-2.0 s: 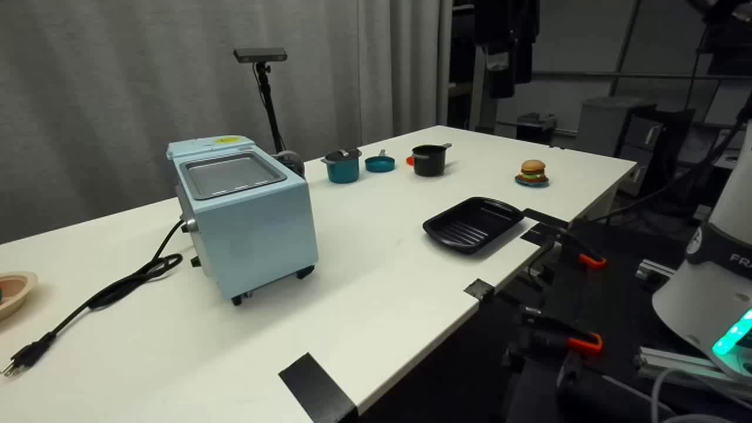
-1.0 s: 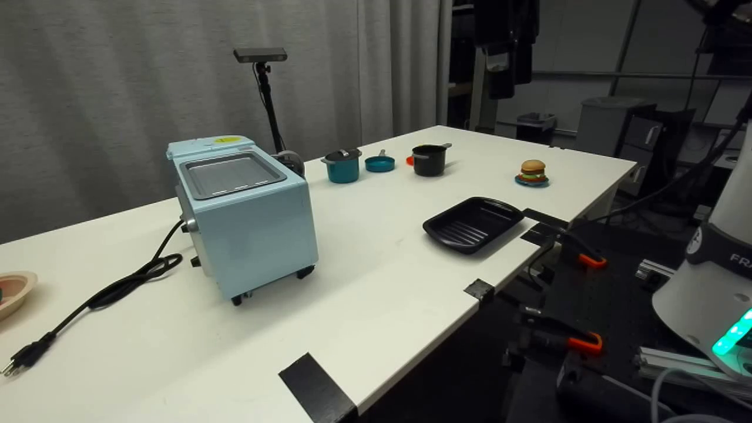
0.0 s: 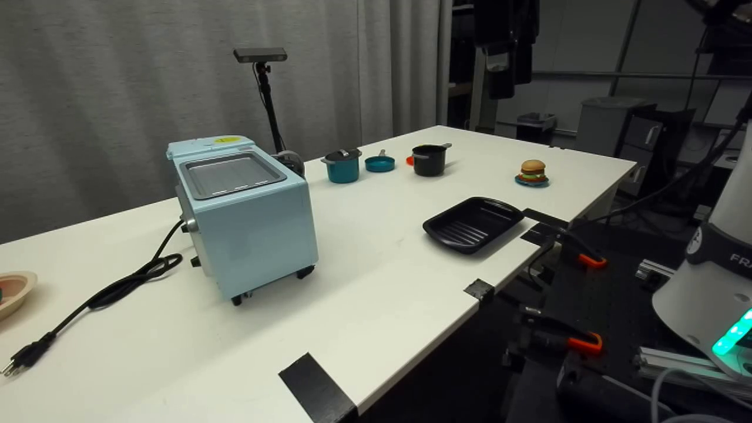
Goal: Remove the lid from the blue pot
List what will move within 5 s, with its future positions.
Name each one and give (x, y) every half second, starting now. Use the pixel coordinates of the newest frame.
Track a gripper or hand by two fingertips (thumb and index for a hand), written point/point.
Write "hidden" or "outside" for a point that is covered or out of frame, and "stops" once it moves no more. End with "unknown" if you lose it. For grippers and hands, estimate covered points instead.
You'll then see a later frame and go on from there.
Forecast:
gripper: (518, 80)/(500, 93) (518, 80)/(500, 93) (514, 81)/(492, 94) (486, 85)/(458, 95) (468, 73)/(440, 79) (454, 71)/(427, 76) (454, 71)/(427, 76) (442, 81)/(413, 86) (418, 89)/(388, 95) (400, 94)/(372, 103) (383, 112)/(357, 122)

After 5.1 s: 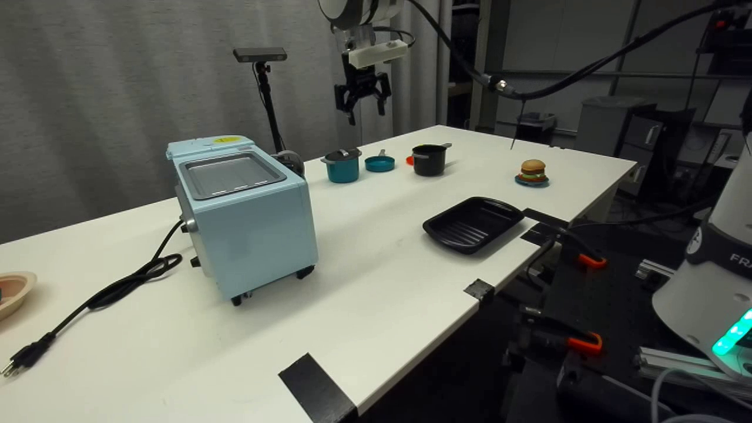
human hand: outside outside outside outside outside outside (734, 114)/(736, 132) (714, 112)/(724, 140) (701, 118)/(712, 149) (698, 121)/(728, 143) (705, 121)/(727, 141)
gripper: (382, 114)/(355, 124) (370, 122)/(345, 132) (364, 122)/(339, 131) (365, 124)/(340, 133) (370, 131)/(345, 141) (365, 135)/(341, 145) (359, 141)/(335, 150) (351, 151)/(326, 159) (352, 148)/(327, 156) (356, 147)/(334, 154) (351, 150)/(342, 153)

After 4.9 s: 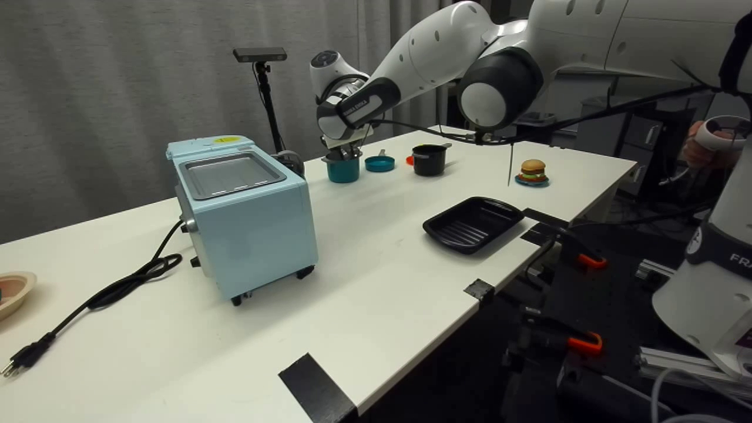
round grey pot lid: (342, 155) (343, 155) (346, 151) (350, 147) (352, 147) (354, 150) (357, 150) (361, 147) (370, 139) (380, 155) (381, 176)
human hand: (700, 123)/(725, 145) (736, 102)/(739, 120) outside outside outside outside outside outside outside outside outside
gripper: (352, 150)/(342, 153) (349, 149)/(344, 151) (354, 139)/(349, 140) (356, 134)/(351, 135) (354, 143)/(349, 144) (359, 150)/(354, 152) (362, 151)/(357, 152) (362, 142)/(357, 143) (373, 135)/(368, 136) (384, 151)/(379, 153) (385, 172)/(380, 174)

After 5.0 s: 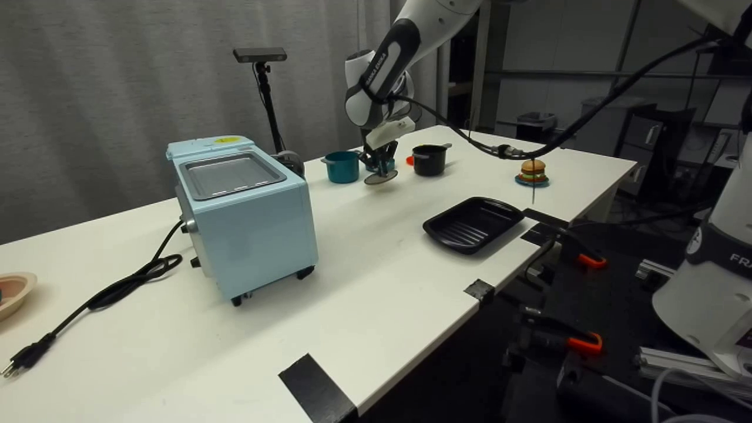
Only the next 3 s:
round grey pot lid: (381, 176) (380, 189) stops
gripper: (385, 172)/(380, 174) (384, 185)/(379, 188) (394, 176)/(377, 185) (399, 155)/(375, 166) (406, 140)/(381, 150) (413, 136)/(387, 146) (414, 136)/(389, 146)

